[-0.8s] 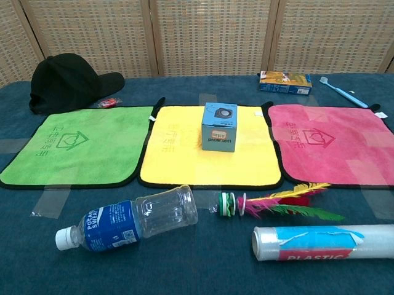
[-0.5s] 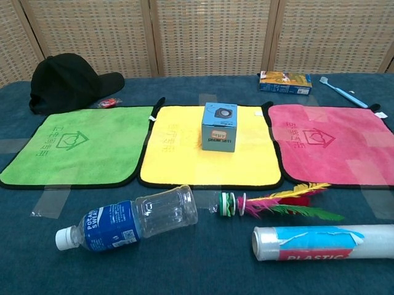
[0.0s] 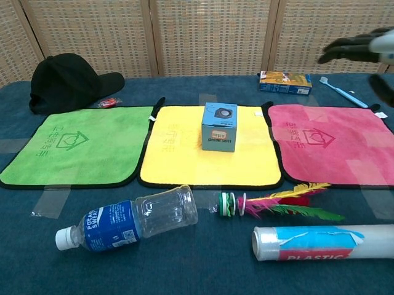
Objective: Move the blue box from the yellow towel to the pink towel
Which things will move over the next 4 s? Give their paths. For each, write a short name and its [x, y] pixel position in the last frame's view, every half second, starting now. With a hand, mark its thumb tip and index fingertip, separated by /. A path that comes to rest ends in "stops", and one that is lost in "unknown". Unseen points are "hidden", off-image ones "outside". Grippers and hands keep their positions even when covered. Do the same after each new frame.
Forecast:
blue box: [219, 127] [219, 127] [219, 127] [228, 126] [266, 125] [311, 124] [329, 124] [328, 125] [320, 127]
five-fingered robot hand: [371, 78]/[319, 61] [225, 94]/[198, 98] [191, 113]/[174, 119] [211, 125]/[202, 134] [253, 123]/[247, 134] [300, 118]/[294, 130] [322, 118]/[313, 130] [327, 108]/[305, 109] [332, 93]/[292, 78]

